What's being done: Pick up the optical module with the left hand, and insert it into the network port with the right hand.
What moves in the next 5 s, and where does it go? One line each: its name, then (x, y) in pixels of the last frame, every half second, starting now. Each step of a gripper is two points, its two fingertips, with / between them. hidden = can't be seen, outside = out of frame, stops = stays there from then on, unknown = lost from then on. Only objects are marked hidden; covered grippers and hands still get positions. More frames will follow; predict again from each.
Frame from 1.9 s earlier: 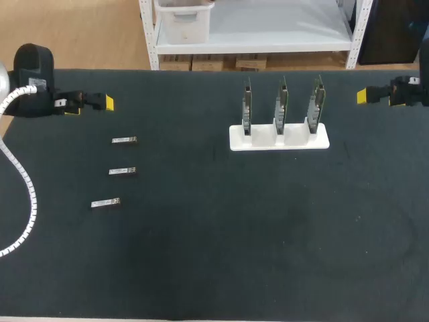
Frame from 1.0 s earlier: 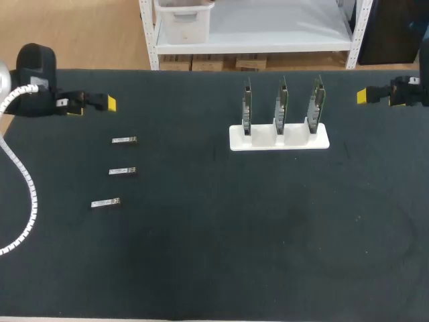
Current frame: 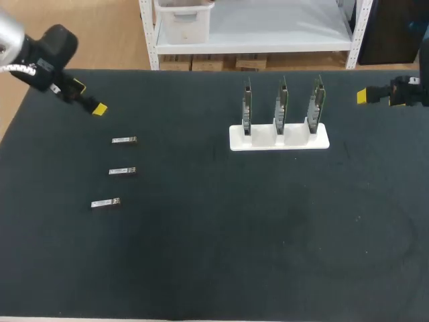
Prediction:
silver optical module: (124, 140) (124, 140) (124, 140) (124, 140) (124, 140) (124, 140) (125, 140) (128, 132) (135, 95) (141, 58) (150, 39)
robot's left gripper: (82, 92)/(102, 111) (93, 98)/(99, 125) (104, 112)/(106, 140) (112, 120)/(113, 148) (113, 127)/(113, 155) (116, 131)/(116, 157) (116, 138)/(116, 150) (120, 139)/(120, 143) (129, 104)/(131, 107) (135, 65)/(138, 68) (145, 46)/(147, 49)

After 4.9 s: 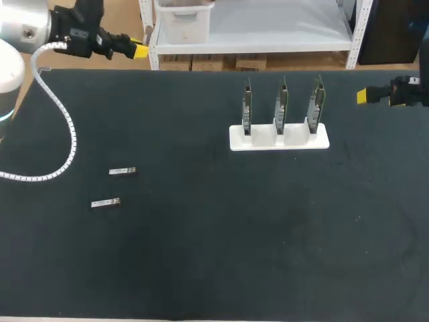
silver optical module: (147, 40) (162, 35) (185, 39) (206, 43) (221, 48) (236, 55) (242, 58) (248, 62) (250, 66) stops
robot's left gripper: (144, 50)/(146, 52) (161, 44)/(162, 47) (185, 49)/(186, 52) (206, 51)/(206, 54) (222, 60)/(222, 62) (240, 64)/(240, 67) (250, 67)/(251, 71) (254, 69)/(255, 72) (249, 75)/(250, 78) stops

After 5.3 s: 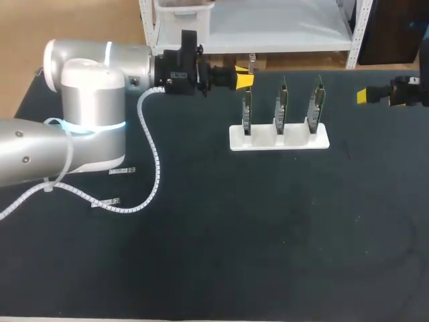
robot's right gripper: (361, 101)/(390, 103) (361, 101)/(390, 103) (360, 92)/(389, 88) (339, 79)/(362, 62) (318, 73)/(334, 52) (301, 70)/(307, 50) (291, 70)/(290, 52) (279, 73)/(279, 54) (268, 74)/(266, 55) (258, 72)/(255, 53) (251, 74)/(247, 56)

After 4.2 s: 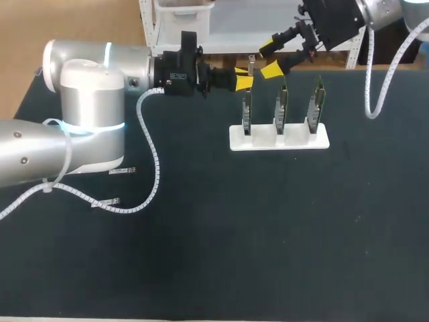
robot's left gripper: (251, 78)/(251, 81) (251, 78)/(251, 81) (251, 78)/(251, 81) (251, 78)/(251, 81) (251, 78)/(251, 81) (249, 74)/(253, 86) (243, 76)/(247, 100) (239, 80)/(240, 105) (238, 91)/(238, 117) (237, 97)/(237, 122) (236, 97)/(236, 121)
robot's right gripper: (264, 74)/(261, 55) (255, 73)/(252, 55) (249, 74)/(245, 56) (247, 69)/(245, 60) (248, 66)/(247, 63) (250, 65)/(250, 63) (252, 66)/(251, 63) stops

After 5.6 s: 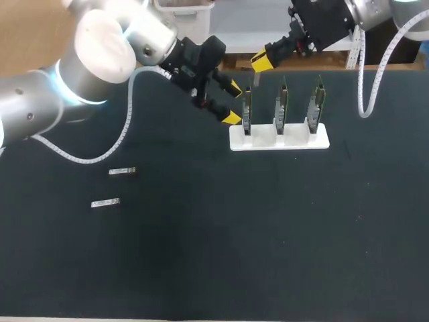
silver optical module: (257, 73) (258, 73) (255, 74) (252, 75) (249, 77) stops
robot's right gripper: (254, 68)/(254, 65) (255, 68)/(254, 65) (251, 70)/(251, 67) (248, 71)/(247, 68) (246, 73)/(245, 70) stops

